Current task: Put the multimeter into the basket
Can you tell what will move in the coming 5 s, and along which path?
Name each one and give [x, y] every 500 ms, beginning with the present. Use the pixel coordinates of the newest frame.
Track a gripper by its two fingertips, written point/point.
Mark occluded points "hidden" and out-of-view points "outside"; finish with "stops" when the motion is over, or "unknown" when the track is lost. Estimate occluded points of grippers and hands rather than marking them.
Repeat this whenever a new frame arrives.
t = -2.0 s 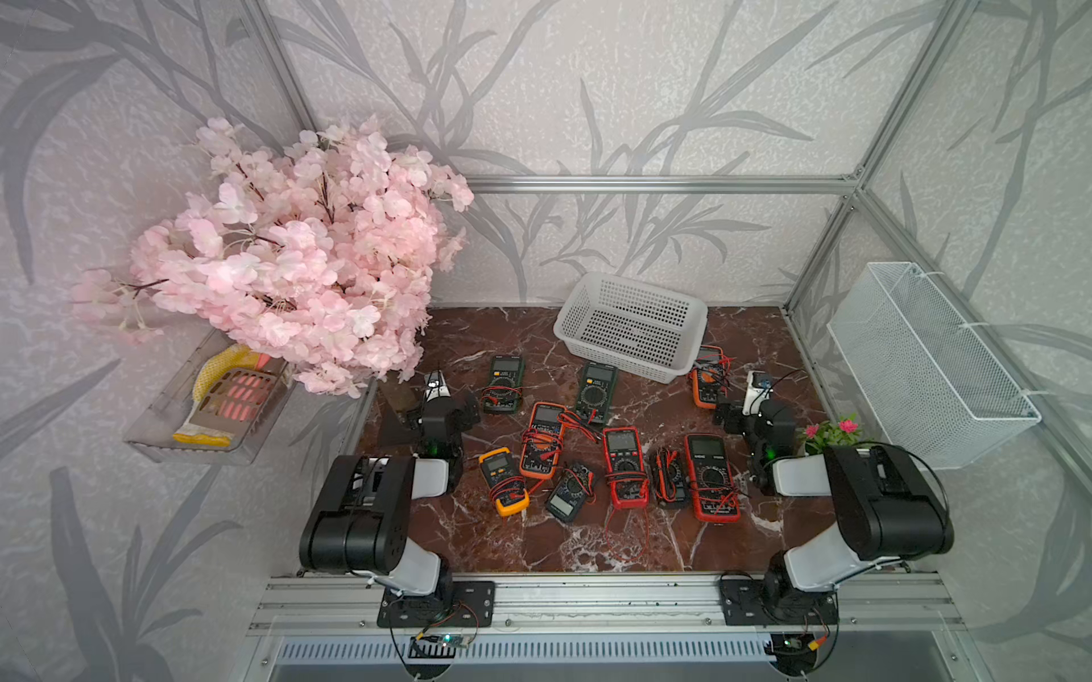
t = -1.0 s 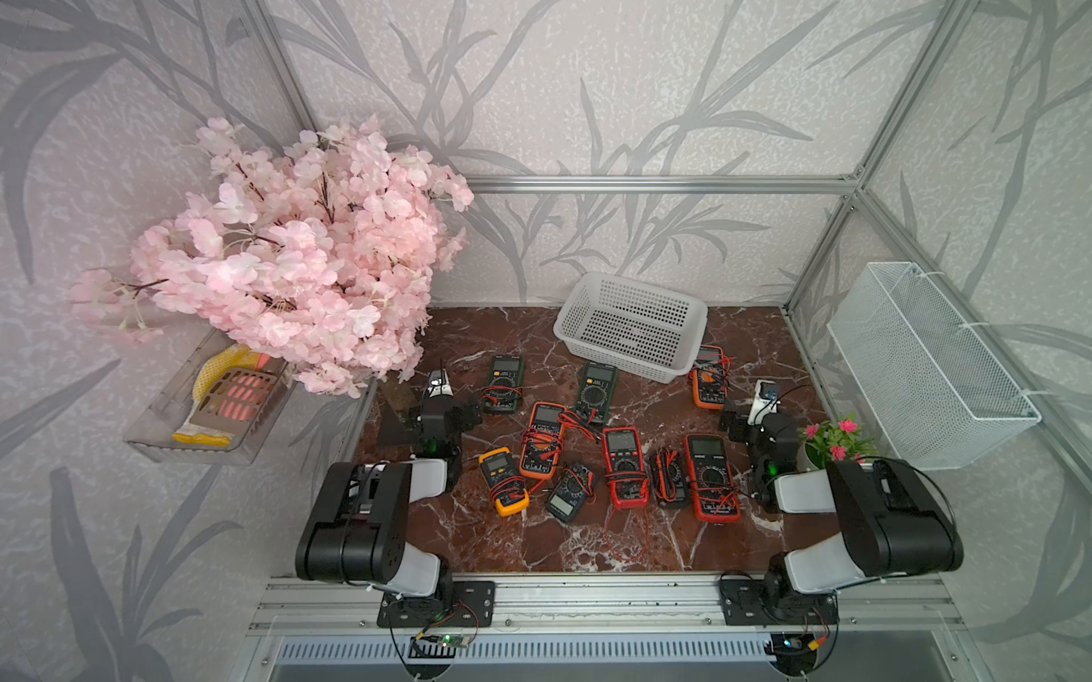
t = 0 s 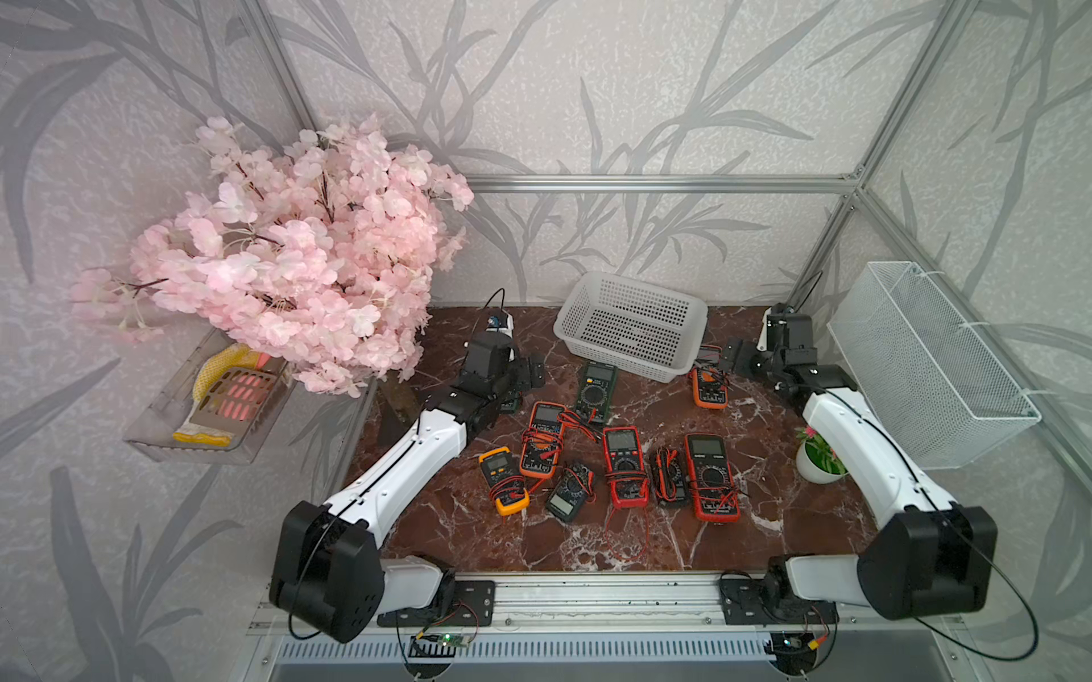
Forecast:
small orange multimeter: [710, 379] [710, 379] [710, 379] [710, 379] [710, 379] [710, 379] [710, 379] [710, 379] [710, 379] [712, 379] [720, 356]
left gripper: [505, 370]/[541, 370] [551, 358]/[572, 368] [566, 344]/[579, 360] [568, 346]/[580, 365] [569, 346]/[581, 365] [570, 346]/[583, 365] [572, 346]/[585, 365] [572, 346]/[585, 365] [572, 346]/[585, 364] [571, 340]/[586, 357] [563, 329]/[578, 348]
right gripper: [730, 356]/[751, 375] [735, 369]/[757, 391] [731, 376]/[756, 396] [712, 354]/[735, 370] [694, 341]/[720, 353] [698, 353]/[728, 364] [701, 365]/[735, 375] [693, 375]/[732, 384] [691, 375]/[729, 382] [695, 374]/[731, 382] [703, 350]/[735, 363]

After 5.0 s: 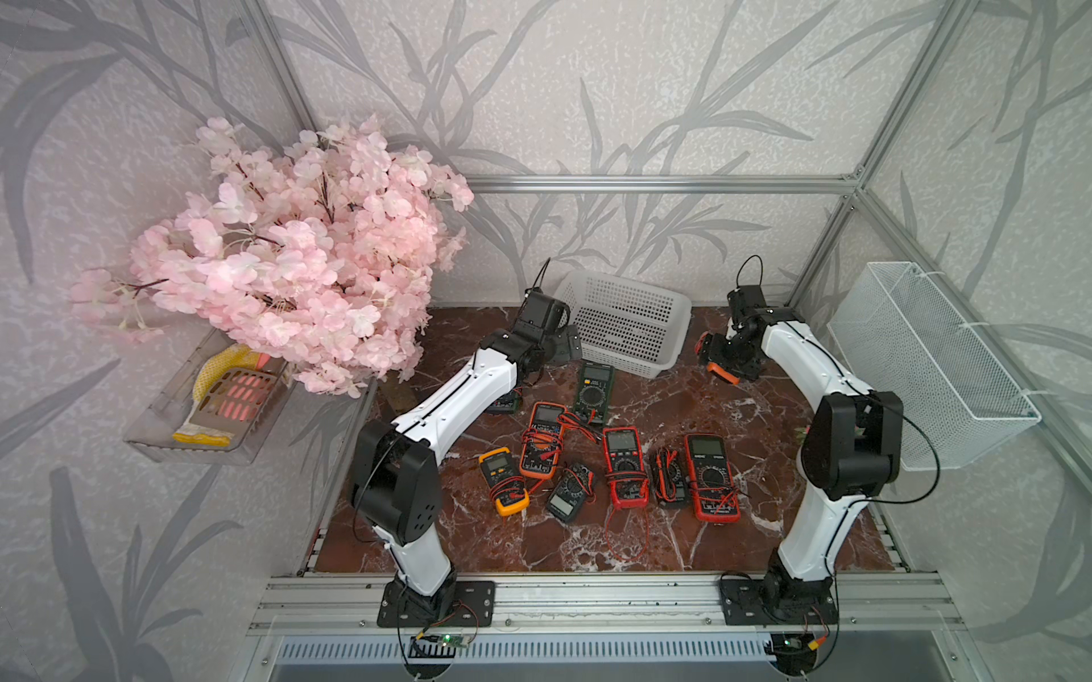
small orange multimeter: [720, 356] [704, 330] [665, 312] [651, 334] [657, 339] stops
left gripper: [563, 329]/[578, 348] [547, 321]/[560, 341] [549, 316]/[563, 337] [547, 320]/[560, 341] [544, 326]/[556, 346] [546, 329]/[558, 349] [568, 351]/[586, 365] [576, 392]/[610, 395] [588, 403]/[623, 404] [601, 421]/[640, 420] [608, 437]/[650, 434]
right gripper: [703, 350]/[735, 363] [689, 322]/[721, 337] [649, 307]/[680, 318] [632, 330]/[667, 338] [636, 333]/[673, 340] [640, 324]/[680, 331] [658, 312]/[692, 323] [675, 356]/[701, 373] [675, 377]/[701, 391] [686, 378]/[711, 393] [691, 379]/[715, 394]

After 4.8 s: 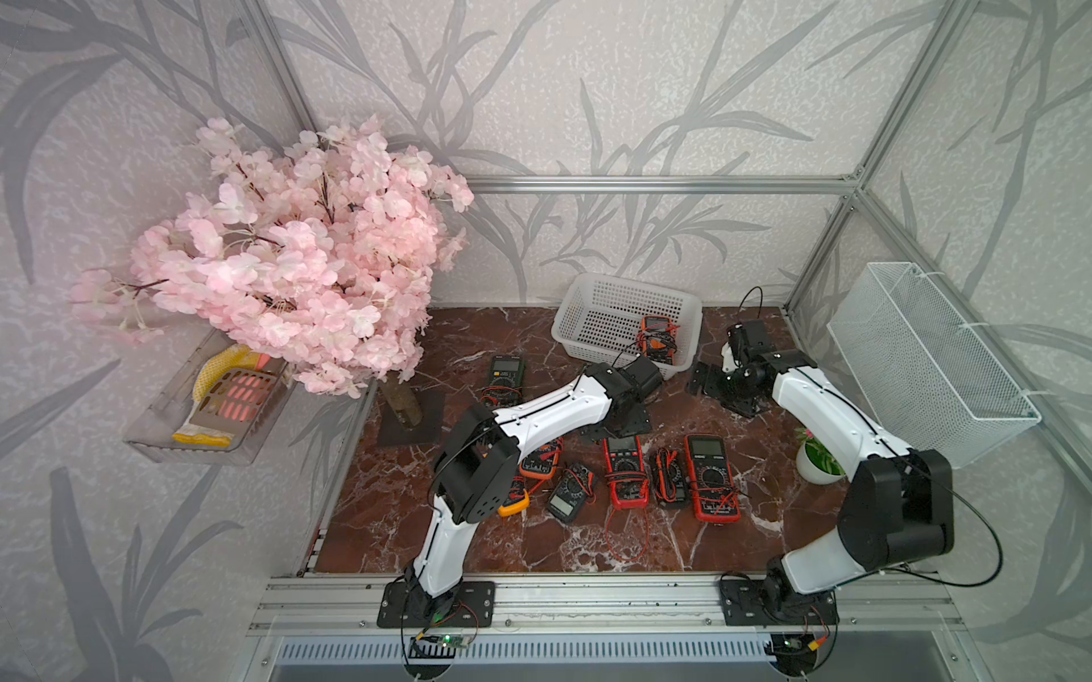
red multimeter: [625, 467] [625, 467] [625, 467] [626, 467] [632, 460] [643, 420] [619, 354] [609, 301] [619, 288] [624, 304] [623, 320]
left gripper: [607, 430]/[648, 428] [609, 444]/[652, 441] [607, 453]/[651, 451] [607, 459]/[649, 457] [613, 448]/[655, 447] [622, 404]/[666, 405] [600, 341]/[641, 343] [591, 294]/[628, 297] [602, 285]/[636, 290] [607, 302]/[640, 307] [606, 315]/[640, 321]
right gripper: [691, 379]/[715, 394] [691, 379]/[715, 394] [692, 382]/[716, 396] [693, 384]/[717, 397] [693, 382]/[717, 396] [697, 368]/[721, 385] stops

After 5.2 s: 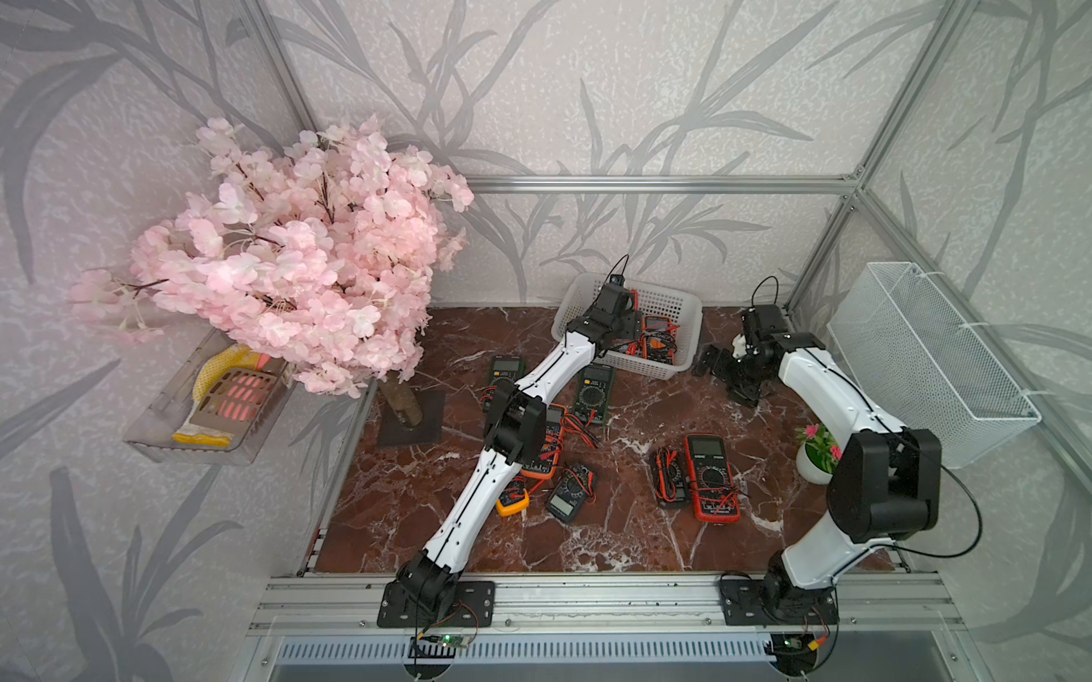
left gripper: [606, 317]/[640, 324] [604, 317]/[645, 324] [604, 317]/[647, 324] [595, 310]/[632, 317] [602, 310]/[638, 316] [607, 304]/[643, 310] [595, 303]/[630, 308] [564, 312]/[599, 316] [519, 344]/[553, 347] [504, 359]/[540, 361] [500, 364]/[536, 367]
right gripper: [696, 363]/[720, 377] [696, 361]/[720, 377] [696, 361]/[720, 377] [696, 360]/[720, 375] [696, 359]/[720, 375] [696, 358]/[720, 374] [691, 359]/[715, 374] [680, 360]/[704, 375] [658, 362]/[682, 376] [642, 358]/[668, 372] [638, 358]/[663, 371]

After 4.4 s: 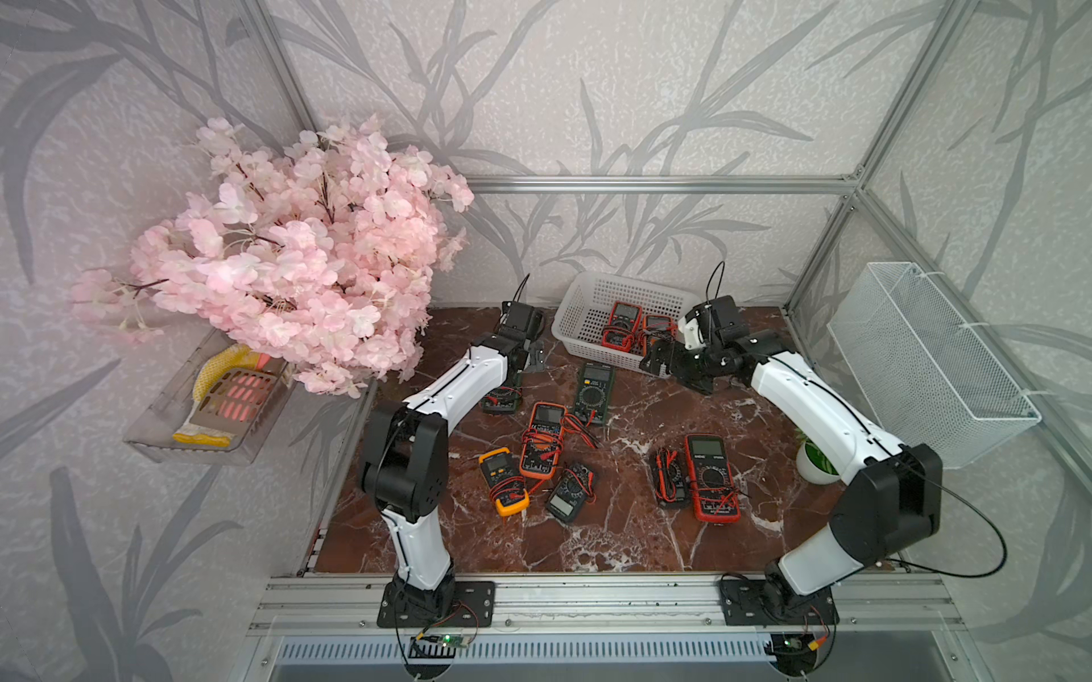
dark green multimeter: [503, 384] [503, 384] [503, 384] [503, 384] [508, 377] [517, 362] [547, 319] [579, 306] [592, 308] [599, 314] [594, 321]
left gripper: [505, 358]/[541, 360] [500, 363]/[537, 365] [496, 368]/[533, 371] [491, 373]/[529, 377] [494, 365]/[531, 368] [502, 349]/[538, 352] [531, 307]/[566, 311] [563, 295]/[597, 300] [576, 298]/[611, 303] [584, 303]/[618, 309] [578, 312]/[613, 319]
right gripper: [643, 358]/[669, 372] [639, 358]/[664, 371] [634, 358]/[660, 371] [630, 358]/[655, 370] [630, 358]/[655, 370] [630, 356]/[656, 368] [635, 346]/[660, 360] [644, 342]/[670, 356] [657, 347]/[683, 361] [667, 351]/[693, 367] [672, 356]/[696, 372]

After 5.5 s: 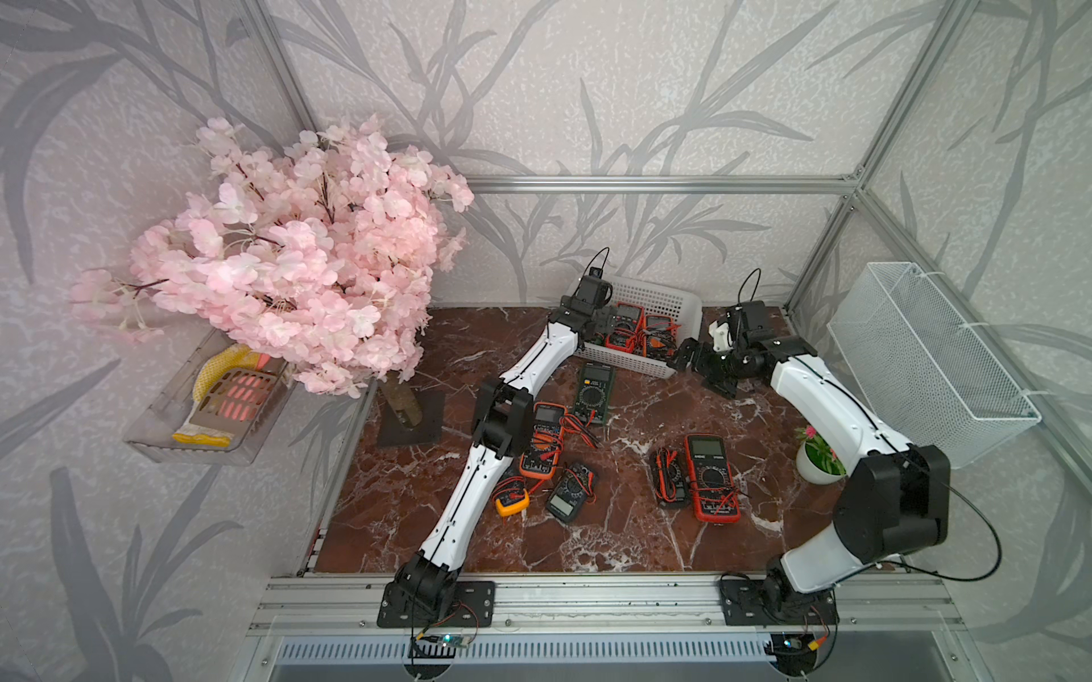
left gripper: [575, 315]/[614, 322] [578, 312]/[617, 318] [581, 308]/[620, 313] [575, 323]/[612, 328] [579, 359]/[616, 364] [584, 383]/[622, 385] [581, 389]/[621, 392] [579, 395]/[619, 398] [578, 397]/[618, 401] stops
right gripper: [672, 356]/[696, 372] [671, 359]/[695, 374] [669, 363]/[695, 376] [656, 376]/[682, 389] [649, 388]/[675, 402] stops

